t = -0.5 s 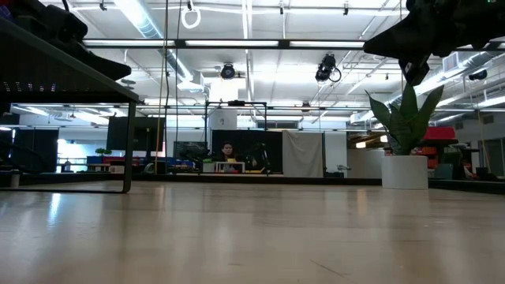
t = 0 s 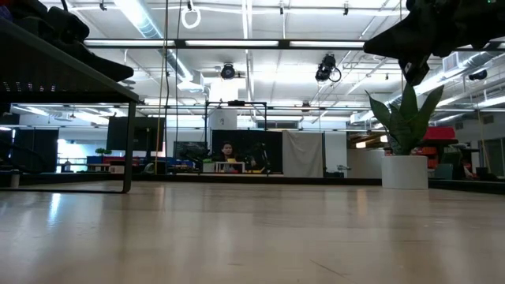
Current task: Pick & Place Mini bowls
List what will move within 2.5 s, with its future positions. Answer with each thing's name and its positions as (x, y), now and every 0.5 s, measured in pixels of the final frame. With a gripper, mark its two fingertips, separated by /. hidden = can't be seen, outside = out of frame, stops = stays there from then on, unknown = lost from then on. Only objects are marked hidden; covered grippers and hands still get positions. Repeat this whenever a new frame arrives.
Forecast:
robot's right gripper: (366, 44)/(366, 45) outside (404, 27)/(404, 27) (400, 52)/(400, 52) (397, 79)/(397, 79) (398, 77)/(396, 80)

